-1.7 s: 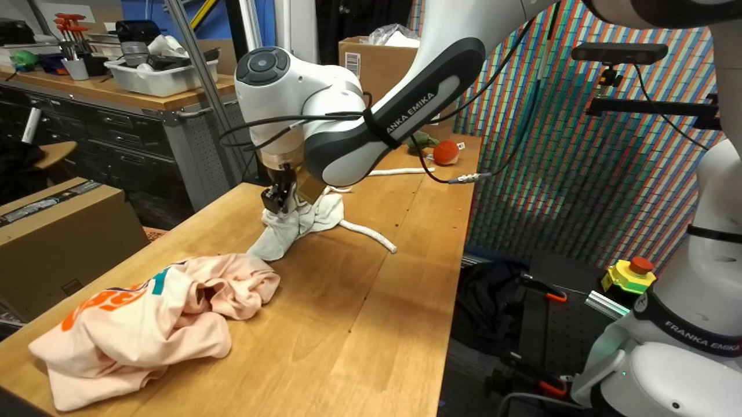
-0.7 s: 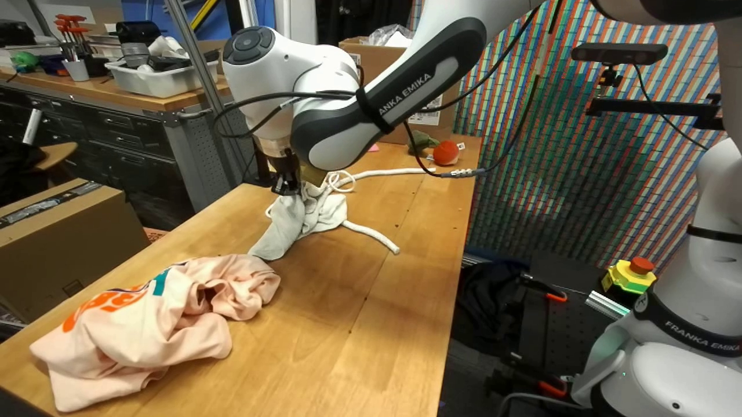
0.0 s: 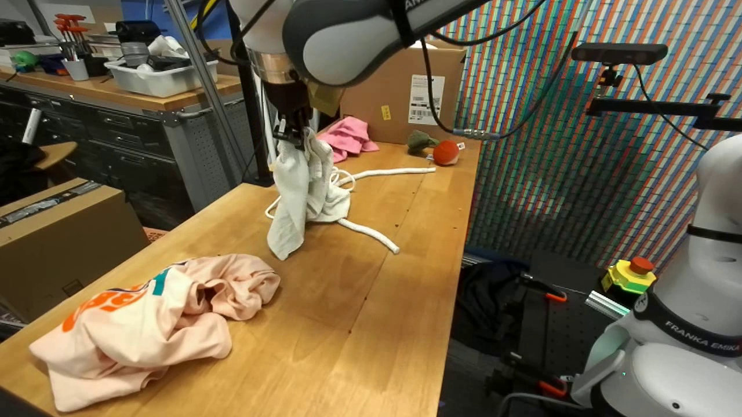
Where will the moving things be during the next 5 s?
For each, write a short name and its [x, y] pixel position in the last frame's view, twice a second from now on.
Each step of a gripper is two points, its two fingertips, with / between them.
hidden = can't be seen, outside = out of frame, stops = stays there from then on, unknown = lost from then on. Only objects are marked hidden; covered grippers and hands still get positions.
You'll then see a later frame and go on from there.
white towel: [306, 193] [325, 194] [344, 195] [362, 245] [366, 281] [375, 308] [366, 331] [364, 334] [362, 337] stops
gripper: [304, 140]/[301, 146] [326, 118]/[325, 123] [338, 130]/[339, 135] [354, 181]/[355, 186] [368, 234]/[368, 240] [381, 270]/[379, 276] [371, 291]/[367, 298] [368, 309]/[363, 316] [368, 301]/[349, 330] [356, 257]/[333, 303] [326, 214]/[296, 254]

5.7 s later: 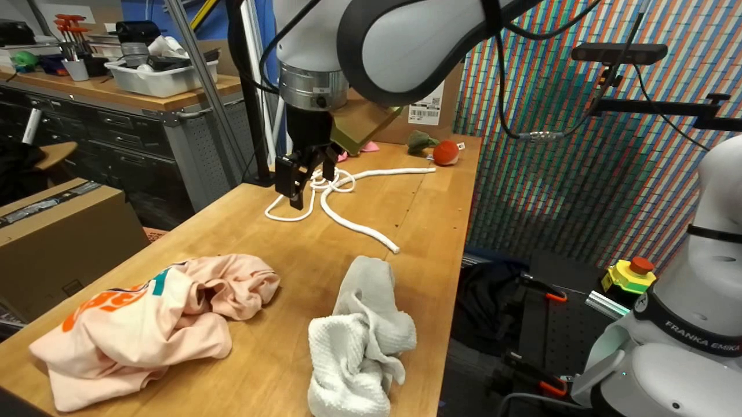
thick white rope: [366, 204] [366, 204] [366, 204] [366, 204] [366, 204] [366, 204] [366, 204] [367, 203] [370, 202] [383, 198] [400, 193]
gripper: [326, 178]/[298, 205] [340, 191]/[315, 216] [347, 205]/[326, 228] [354, 205]/[339, 226] [357, 209]/[344, 231] [355, 214]/[345, 237] [358, 219]/[349, 239] [357, 225]/[354, 231] [365, 223]/[363, 227] [394, 211]/[392, 215] [423, 204]/[422, 209]

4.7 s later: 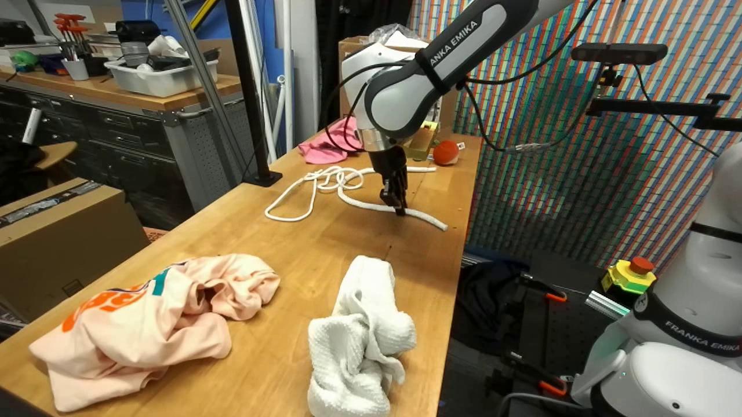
thick white rope: [388, 196] [406, 191] [407, 191] [407, 191] [402, 195] [397, 199] [392, 221] stops
gripper: [404, 209]/[403, 213] [431, 201]/[430, 205] [440, 196]/[438, 200] [430, 199]/[429, 204] [424, 210]/[424, 215] [405, 215]/[405, 220] [398, 212]/[397, 217] [405, 198]/[403, 204] [377, 168]/[366, 188] [353, 157]/[338, 180] [345, 155]/[328, 176]

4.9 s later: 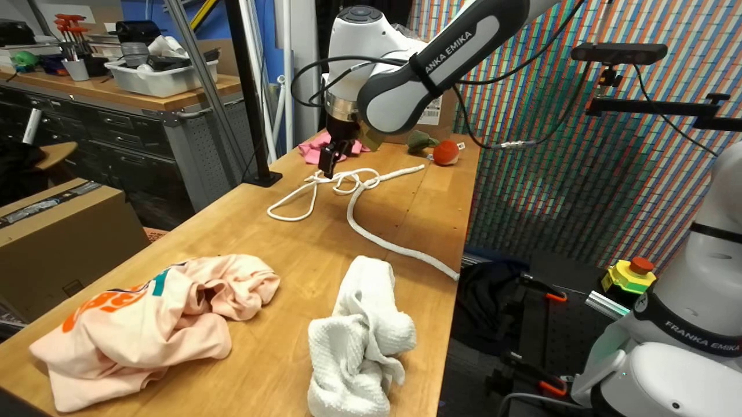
thin looped white cord: [323, 191] [323, 191] [323, 191] [324, 191] [326, 190] [329, 189] [325, 191] [313, 197] [303, 202] stops
gripper: [345, 155]/[329, 176] [348, 158]/[331, 177] [356, 162]/[338, 180] [360, 164]/[343, 183] [358, 165]/[345, 178] [354, 169]/[350, 173] [351, 171]/[347, 175] [334, 178]/[330, 181] [316, 180]/[312, 183] [318, 183]/[310, 188] [336, 172]/[316, 187]

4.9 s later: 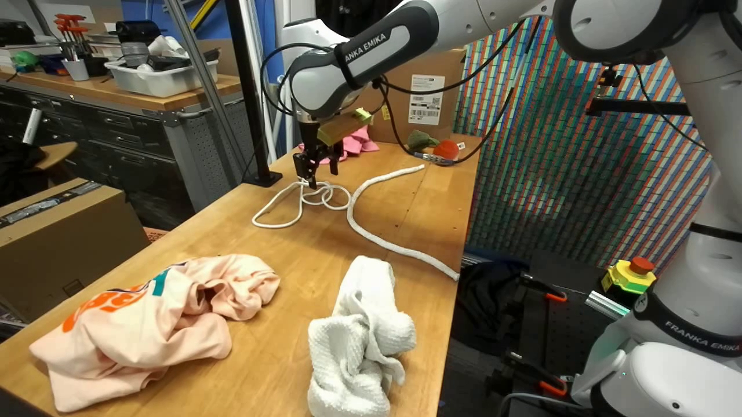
thin looped white cord: [303, 203] [303, 203] [303, 203] [303, 203] [298, 205] [292, 206] [280, 206] [273, 205] stops
gripper: [334, 173]/[315, 187] [342, 175]/[320, 191] [346, 184]/[324, 200] [339, 192]/[320, 205] [326, 200]/[320, 205] [321, 202]/[318, 204] [304, 198]/[301, 200] [293, 192]/[290, 194] [296, 178]/[278, 190] [324, 137]/[300, 160] [381, 115]/[366, 140]

